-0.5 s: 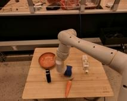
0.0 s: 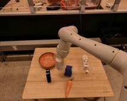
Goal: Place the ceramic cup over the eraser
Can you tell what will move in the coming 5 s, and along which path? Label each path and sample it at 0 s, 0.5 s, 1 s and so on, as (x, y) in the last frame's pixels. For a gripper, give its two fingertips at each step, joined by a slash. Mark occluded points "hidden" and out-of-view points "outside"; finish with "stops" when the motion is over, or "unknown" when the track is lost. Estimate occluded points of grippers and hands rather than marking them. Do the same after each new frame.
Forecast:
white ceramic cup: (60, 64) (58, 63) (56, 62) (55, 61) (52, 63) (49, 64) (47, 67) (46, 70) (47, 73) (47, 74) (47, 74)
robot's right gripper: (59, 63)/(58, 63) (58, 61)/(57, 61) (57, 61)/(56, 60) (54, 61)/(54, 60) (51, 62)/(50, 61) (48, 63)/(47, 62) (46, 66)/(46, 65) (45, 69)/(45, 69) (46, 71)/(45, 71) (46, 72)/(45, 72) (46, 73)/(45, 72)

